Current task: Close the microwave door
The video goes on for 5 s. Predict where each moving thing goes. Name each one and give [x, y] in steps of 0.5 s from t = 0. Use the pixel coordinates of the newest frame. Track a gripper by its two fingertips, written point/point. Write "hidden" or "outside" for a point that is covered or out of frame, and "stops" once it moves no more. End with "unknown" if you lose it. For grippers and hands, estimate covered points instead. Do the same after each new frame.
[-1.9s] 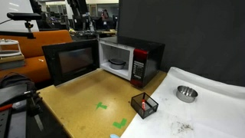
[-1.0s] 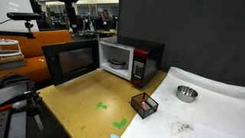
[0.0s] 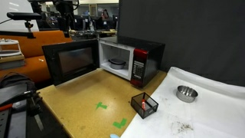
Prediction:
red and black microwave door: [73, 61] [73, 61] [73, 61] [73, 61] [74, 62] [80, 63] [91, 64] [102, 64] stops
gripper: [68, 38]/[73, 30] [54, 44]/[65, 38] [53, 38]/[67, 33] [46, 40]/[58, 37] [59, 43]/[64, 41] [70, 59]/[70, 59] [77, 50]/[77, 50] [75, 52]/[75, 52] [87, 56]/[87, 56] [101, 55]/[101, 55] [98, 59]/[98, 59]

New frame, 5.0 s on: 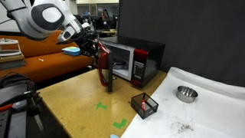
red and black microwave door: [104, 65] [105, 64] [111, 62] [110, 63] [104, 65] [99, 67] stops
gripper: [98, 59]/[98, 59] [103, 55]/[103, 55] [113, 41]/[113, 41] [114, 43]/[114, 43] [111, 48]/[111, 48] [106, 49]/[106, 49] [110, 39]/[110, 39] [96, 38]/[96, 38] [80, 35]/[80, 35] [76, 54]/[76, 54] [73, 55]/[74, 55]

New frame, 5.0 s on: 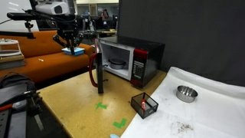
gripper: [73, 55]/[74, 55] [77, 56]/[77, 56] [72, 58]/[72, 58] [69, 57]/[72, 56] [37, 56]/[50, 51] [68, 58]/[81, 51] [71, 59]/[84, 52] [74, 62]/[88, 57] [74, 62]/[88, 57] [72, 64]/[86, 58] [77, 67]/[88, 62]

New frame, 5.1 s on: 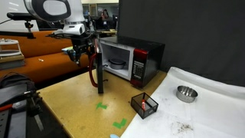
red and black microwave door: [98, 67] [102, 66] [105, 65] [109, 64] [111, 63] [112, 62] [112, 62] [112, 62] [113, 62] stops
gripper: [81, 67]/[90, 62] [93, 62]/[95, 60] [104, 58]/[104, 57] [110, 52]/[110, 52] [114, 53]/[114, 53] [108, 59]/[108, 59] [96, 59]/[96, 59] [111, 55]/[112, 55] [119, 52]/[119, 52] stops

